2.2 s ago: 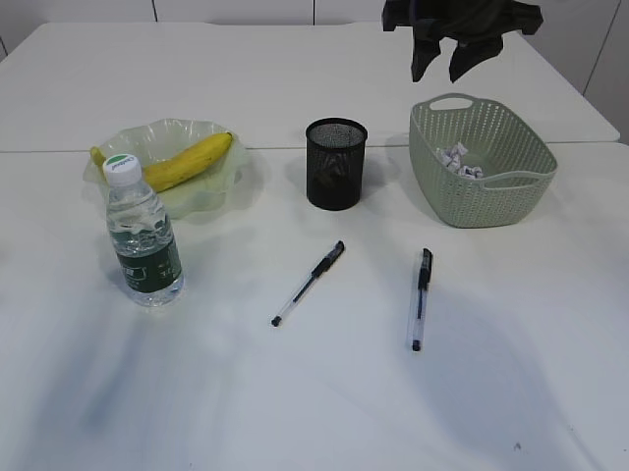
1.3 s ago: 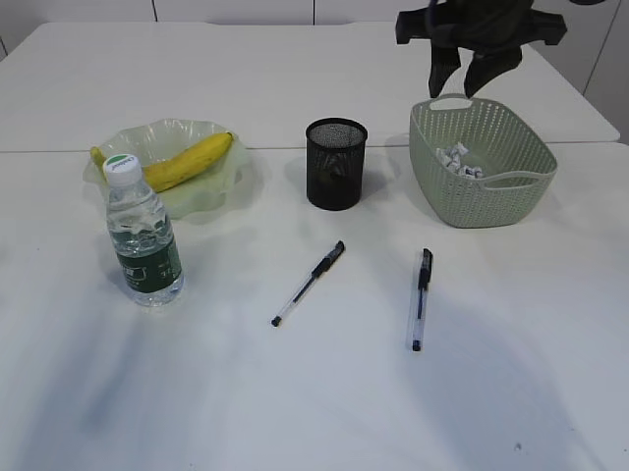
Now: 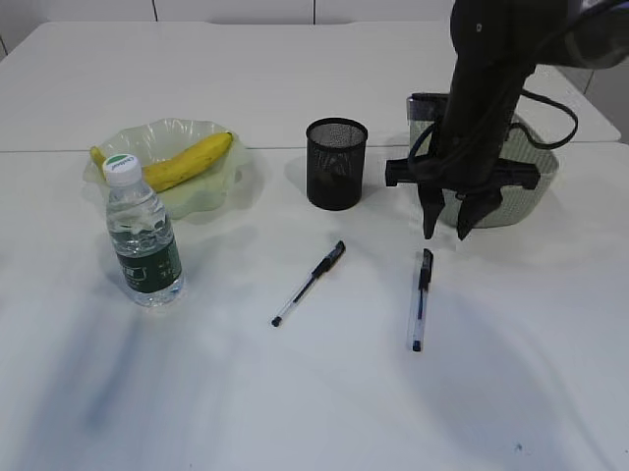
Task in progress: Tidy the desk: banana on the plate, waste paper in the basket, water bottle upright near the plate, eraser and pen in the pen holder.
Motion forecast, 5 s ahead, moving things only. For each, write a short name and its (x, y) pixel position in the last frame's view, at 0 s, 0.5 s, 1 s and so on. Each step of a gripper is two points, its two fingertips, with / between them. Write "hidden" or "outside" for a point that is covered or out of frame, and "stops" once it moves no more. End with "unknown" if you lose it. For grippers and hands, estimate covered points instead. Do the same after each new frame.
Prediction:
robot's right gripper: (433, 227)/(461, 227) (425, 257)/(452, 257) (423, 266)/(450, 267) (413, 260)/(439, 262) (408, 270)/(433, 273) (407, 271)/(433, 274) (408, 271)/(434, 274) (408, 271)/(434, 274) (410, 279)/(435, 282) stops

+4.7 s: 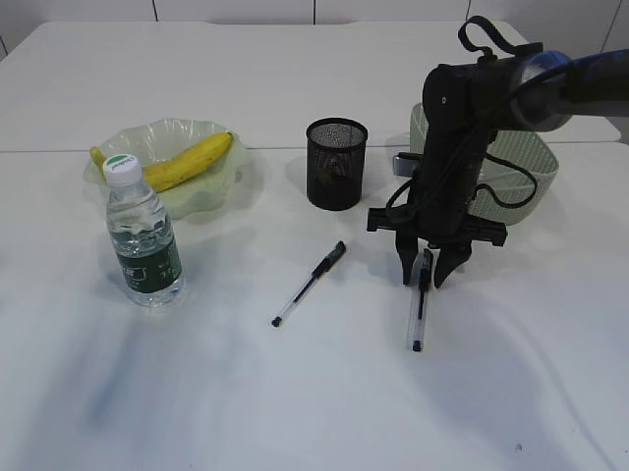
robot's right gripper: (409, 278)/(435, 282) (414, 278)/(437, 280) (418, 277)/(441, 279) (415, 275)/(438, 277) (399, 269)/(420, 272) (415, 272)/(436, 273) (413, 270)/(435, 271) (411, 268)/(433, 269) (413, 270)/(435, 271) (413, 274)/(434, 275) (411, 280)/(432, 281)

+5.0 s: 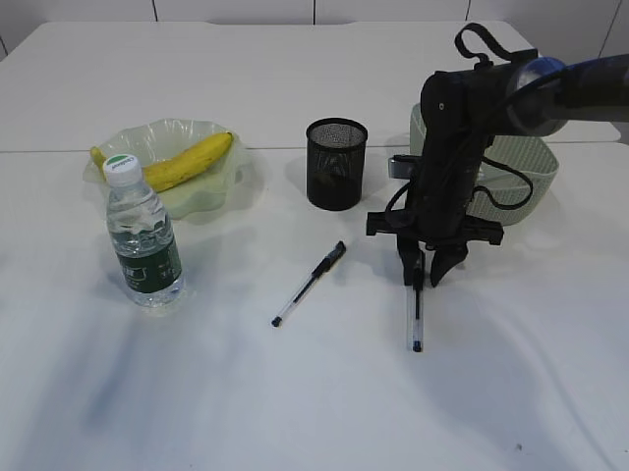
clear pen with black cap: (418, 300) (418, 300) (422, 301) (421, 297) (421, 247) (422, 195) (412, 169) (403, 143) (396, 109) (390, 54) (367, 18)
robot's right gripper: (410, 280)/(432, 282) (409, 280)/(430, 282) (416, 281)/(423, 281) (416, 279)/(421, 279) (409, 229)/(414, 229) (418, 176)/(424, 176) (401, 143)/(406, 143) (399, 121)/(404, 120) (392, 94)/(397, 94) (389, 27)/(394, 27) outside

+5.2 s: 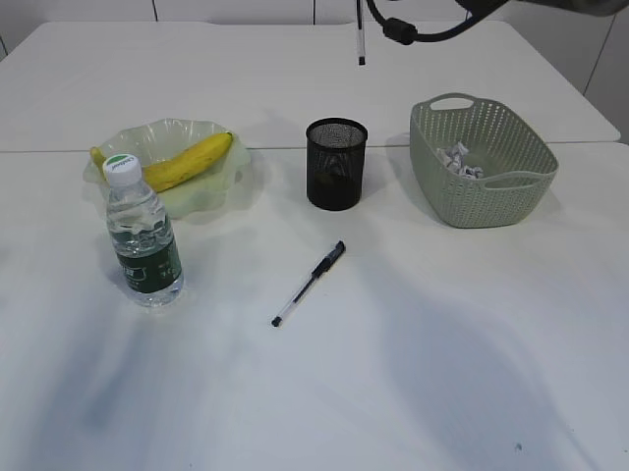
clear pen with black cap: (359, 8) (331, 36) (330, 52) (328, 69) (326, 85) (327, 89) (331, 92) (338, 123) (345, 156) (338, 150) (335, 148)
robot's right gripper: outside (331, 7)/(335, 6) (315, 32)/(319, 30) (325, 50)/(329, 49) (323, 74)/(327, 72) (325, 75)/(329, 74) (330, 78)/(334, 76) (329, 80)/(337, 77) (327, 81)/(339, 77) (333, 80)/(346, 75) (360, 21)/(375, 18)

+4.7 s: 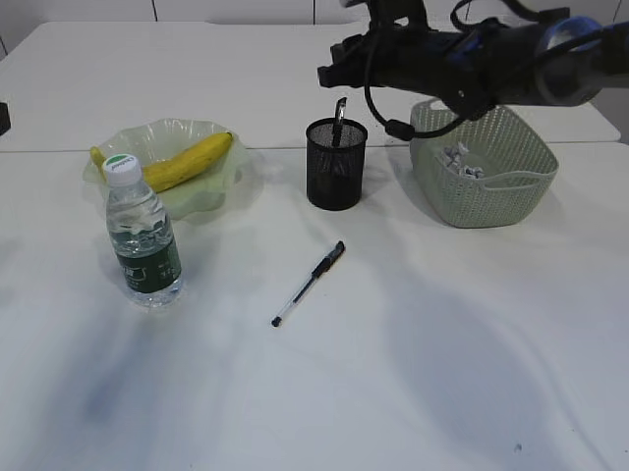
robot's left gripper: outside outside outside outside outside outside outside outside/(0, 113) outside/(1, 119) stops
robot's right gripper: (341, 60)/(355, 55) (369, 10)/(385, 7) (382, 35)/(400, 33) (388, 71)/(406, 71) (387, 99)/(405, 100) (394, 122)/(413, 123) (370, 140)/(403, 147) (350, 161)/(383, 173) (351, 157)/(383, 172) (346, 174)/(375, 192) (333, 180)/(359, 199)

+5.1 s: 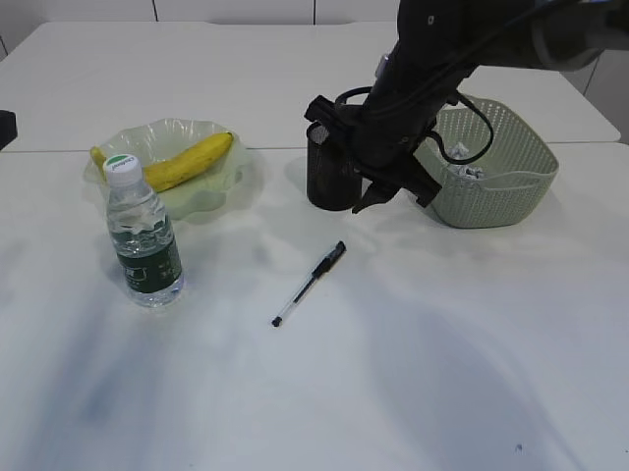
robot's left gripper: outside/(1, 122) outside/(2, 131) outside/(2, 133) outside/(0, 132) outside stops
robot's right gripper: (332, 184)/(358, 203) (332, 194)/(356, 213) (334, 199)/(360, 217) (344, 192)/(371, 208) (326, 189)/(353, 202) (324, 208)/(352, 221) (317, 229)/(345, 241) (315, 242)/(342, 254) (313, 254)/(340, 264) (312, 262)/(338, 273) (310, 271)/(336, 282)

